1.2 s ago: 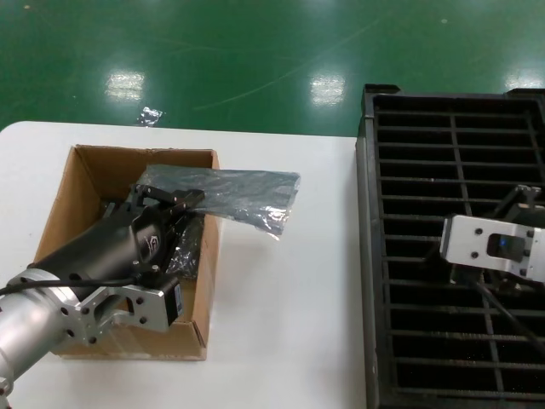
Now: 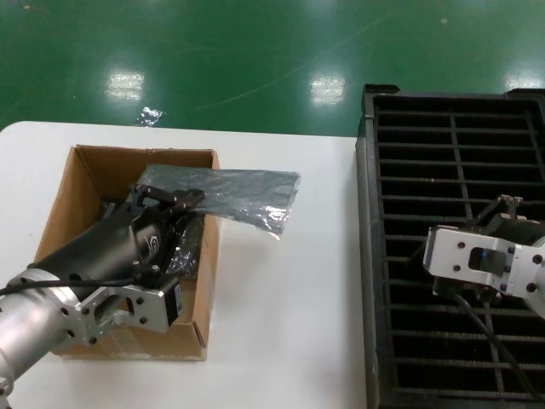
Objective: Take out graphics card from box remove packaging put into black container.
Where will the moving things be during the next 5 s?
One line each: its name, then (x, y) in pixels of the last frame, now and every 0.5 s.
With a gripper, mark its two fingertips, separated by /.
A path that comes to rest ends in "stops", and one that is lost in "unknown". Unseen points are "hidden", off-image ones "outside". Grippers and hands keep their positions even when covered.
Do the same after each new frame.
gray anti-static bag: (220, 197) (220, 197) (220, 197) (220, 197) (220, 197) (266, 216) (312, 236) (301, 249) (290, 262) (282, 300) (279, 323)
graphics card with silver bracket: (451, 259) (436, 263) (422, 267) stops
robot's left gripper: (199, 194)/(199, 200) (199, 194)/(199, 200) (199, 194)/(199, 200) (199, 194)/(199, 200) (199, 194)/(199, 200) (225, 210)/(226, 216) (299, 236)/(299, 240) (300, 248)/(301, 253) (300, 241)/(300, 260) (291, 220)/(293, 262) (213, 142)/(239, 214)
robot's right gripper: (464, 248)/(466, 238) (451, 256)/(453, 246) (444, 261)/(449, 236) (441, 233)/(484, 194) (415, 209)/(490, 206) (403, 204)/(486, 211) stops

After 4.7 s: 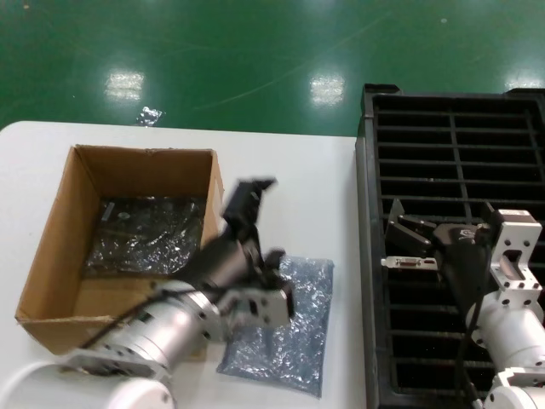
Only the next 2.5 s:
robot's left gripper: (270, 187)/(279, 243) (216, 145)/(248, 222) (207, 155)/(261, 232) (183, 170)/(254, 234) (145, 192)/(229, 237) (100, 227)/(191, 249)
robot's right gripper: (400, 204)/(484, 210) (399, 210)/(482, 213) (402, 222)/(486, 220) (415, 232)/(501, 227) (435, 242)/(524, 235) (461, 254)/outside

